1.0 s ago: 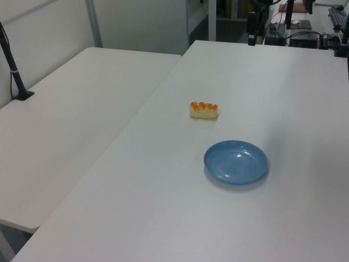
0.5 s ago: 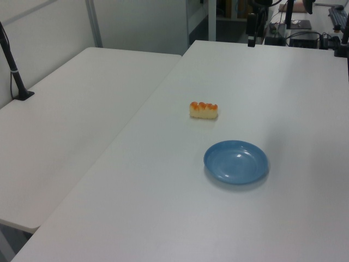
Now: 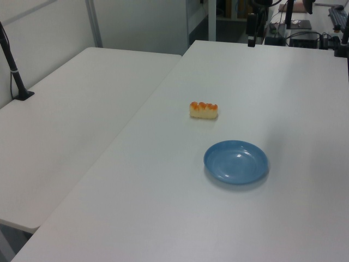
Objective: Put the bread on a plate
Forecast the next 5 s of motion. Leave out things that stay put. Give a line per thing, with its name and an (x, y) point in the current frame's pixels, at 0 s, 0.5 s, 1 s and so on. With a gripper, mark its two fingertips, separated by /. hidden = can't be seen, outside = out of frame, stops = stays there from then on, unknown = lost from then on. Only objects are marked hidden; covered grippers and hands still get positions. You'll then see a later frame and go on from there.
bread roll: (203, 110) (203, 110) (203, 110) (203, 110) (203, 110) (203, 110) (203, 110) (198, 108) (197, 92) (200, 108) (210, 130)
gripper: (259, 37)/(251, 47) (259, 37)/(251, 47) (247, 44)/(239, 54) (220, 70)/(212, 81) (208, 90)/(201, 102) (209, 103)/(202, 116) (206, 109)/(202, 118) (200, 112)/(198, 117) (198, 92)/(196, 97) (201, 111)/(199, 117) (209, 132)/(208, 139)

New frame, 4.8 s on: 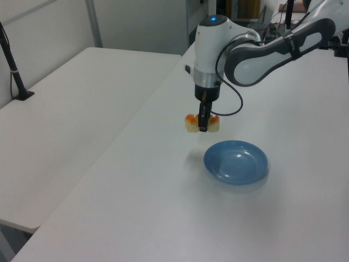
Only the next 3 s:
bread roll: (202, 123) (220, 138) (228, 153) (233, 165) stops
gripper: (204, 125)/(203, 131) (221, 139)/(221, 146) (232, 153)/(231, 161) (230, 151)/(228, 167) (228, 141)/(224, 159) (231, 89)/(223, 103) (244, 51)/(236, 62)

